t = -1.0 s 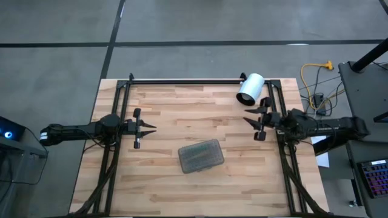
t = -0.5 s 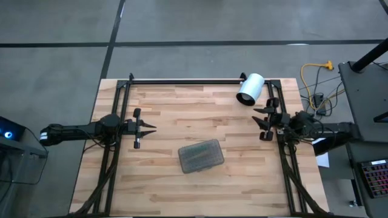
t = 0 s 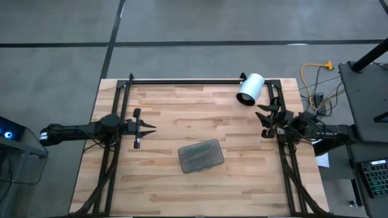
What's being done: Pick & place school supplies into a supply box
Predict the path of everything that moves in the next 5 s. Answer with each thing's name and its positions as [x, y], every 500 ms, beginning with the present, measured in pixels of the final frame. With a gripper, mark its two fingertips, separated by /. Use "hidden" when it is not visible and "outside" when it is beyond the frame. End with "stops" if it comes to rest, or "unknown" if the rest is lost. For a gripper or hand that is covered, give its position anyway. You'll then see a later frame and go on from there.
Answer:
robot's right gripper: [255, 112]/[257, 106] [256, 112]/[257, 107] [250, 116]/[252, 111] [246, 120]/[247, 115] stops

